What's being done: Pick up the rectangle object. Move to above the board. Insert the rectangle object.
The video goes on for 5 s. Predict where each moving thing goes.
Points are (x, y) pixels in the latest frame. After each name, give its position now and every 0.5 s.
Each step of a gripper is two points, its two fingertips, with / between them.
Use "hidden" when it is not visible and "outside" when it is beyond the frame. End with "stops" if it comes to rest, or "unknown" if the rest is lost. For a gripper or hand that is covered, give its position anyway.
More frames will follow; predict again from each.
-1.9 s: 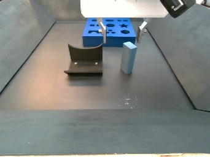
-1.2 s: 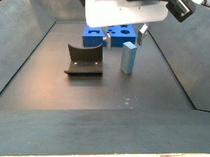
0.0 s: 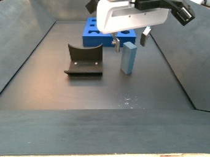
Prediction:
light blue rectangular block: (129, 58) (129, 57) (130, 57) (131, 57) (132, 58) (135, 43) (140, 27) (144, 12) (144, 4) (137, 2) (124, 3)
robot gripper: (117, 52)/(142, 46) (121, 56)/(140, 51) (124, 60)/(137, 55) (127, 62)/(136, 59) (127, 64)/(136, 60) (130, 48)/(141, 45) (134, 31)/(146, 28) (136, 19)/(149, 16) outside outside outside

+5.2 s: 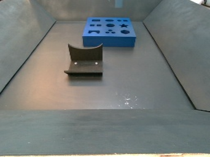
light blue rectangular block: (119, 4) (115, 4) (116, 4) (120, 5) (120, 6) (121, 8) (119, 7) hidden hidden hidden (108, 2)

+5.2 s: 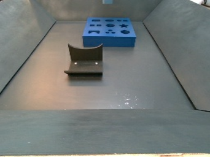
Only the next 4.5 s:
light blue rectangular block: (108, 2) (103, 2) (99, 3) (97, 7) (98, 8) (95, 9) (96, 10) (97, 12) (96, 15) (95, 17)
robot gripper: outside outside outside (98, 4)/(96, 6) (98, 7)/(97, 9) (96, 9)/(94, 11) (97, 10)/(95, 12) (98, 12)/(96, 14) (97, 16)/(95, 17) (96, 18)/(94, 20)

